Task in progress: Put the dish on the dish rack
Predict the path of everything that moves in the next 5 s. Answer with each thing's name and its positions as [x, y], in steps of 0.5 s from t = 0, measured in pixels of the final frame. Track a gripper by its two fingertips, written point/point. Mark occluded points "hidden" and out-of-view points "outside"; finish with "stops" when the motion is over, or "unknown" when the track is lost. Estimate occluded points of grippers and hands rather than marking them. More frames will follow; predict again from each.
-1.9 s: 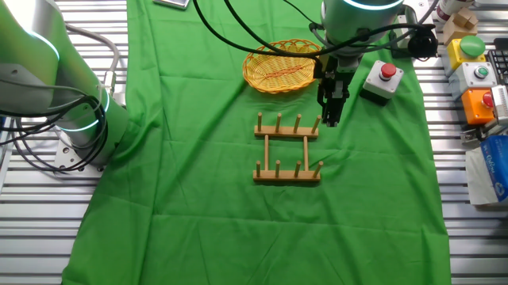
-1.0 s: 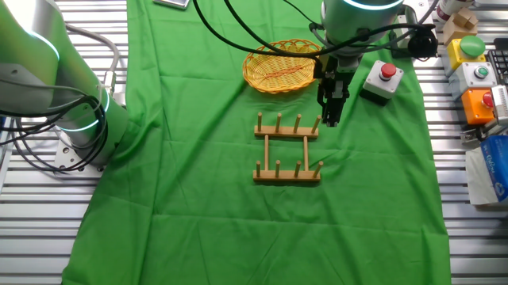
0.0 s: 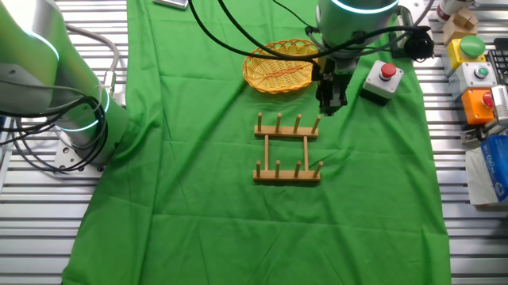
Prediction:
gripper: [323, 93]/[325, 112] [323, 103]/[323, 103] [324, 103]/[324, 103] [324, 103]/[324, 103] [324, 103]/[324, 103] [323, 102]/[323, 102] [323, 102]/[323, 102] [323, 102]/[323, 102] [323, 102]/[323, 102] [323, 103]/[323, 103] [323, 81]/[323, 81]

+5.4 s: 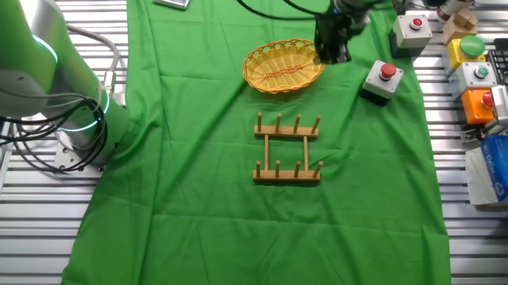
gripper: [319, 63]/[319, 63] [315, 49]/[315, 49] [315, 49]/[315, 49] [315, 49]/[315, 49] [315, 49]/[315, 49] [302, 40]/[302, 40] [288, 34]/[288, 34] [286, 33]/[286, 33] stops

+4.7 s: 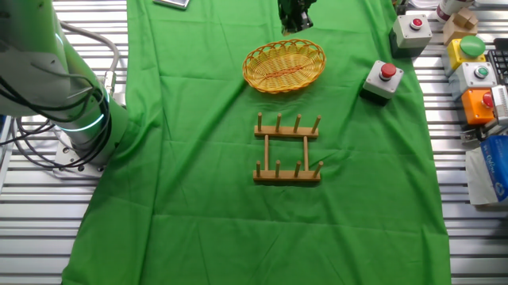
gripper: [286, 33]/[286, 33] [281, 33]/[281, 33] [279, 33]/[279, 33] [279, 38]/[279, 38] [278, 39]/[281, 42] [276, 37]/[288, 47] [282, 40]/[287, 45] stops

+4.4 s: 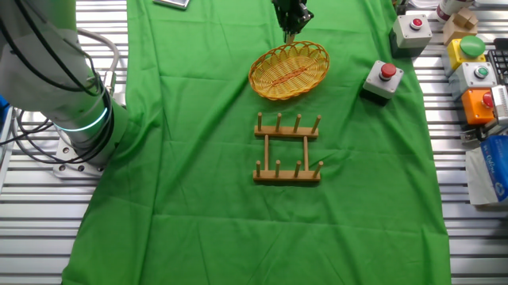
gripper: [288, 42]/[289, 42] [285, 40]/[290, 44] [286, 39]/[290, 43] [285, 39]/[289, 44] [284, 39]/[288, 44] [282, 41]/[286, 45] [279, 45]/[282, 50] [275, 45]/[279, 50] [273, 45]/[281, 54] [274, 47]/[282, 56] [276, 49]/[282, 56]

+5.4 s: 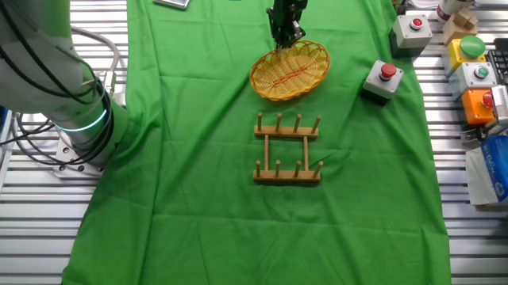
yellow oval wicker dish: [290, 70] [294, 65] [299, 62] [303, 62] [302, 62] [301, 62] [298, 63] [295, 65] [292, 67] [290, 70] [285, 80]
gripper: [279, 51]/[280, 53] [283, 40]/[284, 41] [288, 36]/[288, 38] [290, 34]/[291, 35] [290, 34]/[291, 35] [290, 33]/[291, 35] [289, 34]/[290, 35] [287, 36]/[288, 38] [283, 36]/[284, 38] [282, 36]/[283, 37] [278, 47]/[279, 49]

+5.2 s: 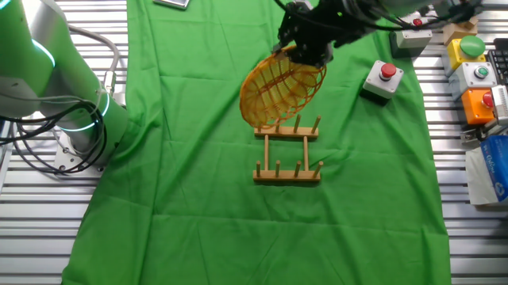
yellow oval wicker dish: [283, 86] [283, 98] [287, 100] [286, 100] [288, 101] [289, 103] [289, 104] [289, 104] [288, 104] [288, 105] [282, 110]
gripper: [276, 55]/[277, 57] [277, 68]/[278, 70] [281, 69]/[282, 70] [279, 69]/[280, 71] [279, 69]/[280, 71] [280, 70]/[281, 71] [280, 70]/[281, 71] [281, 69]/[282, 71] [281, 69]/[282, 71] [279, 70]/[280, 72] [276, 76]/[277, 78]

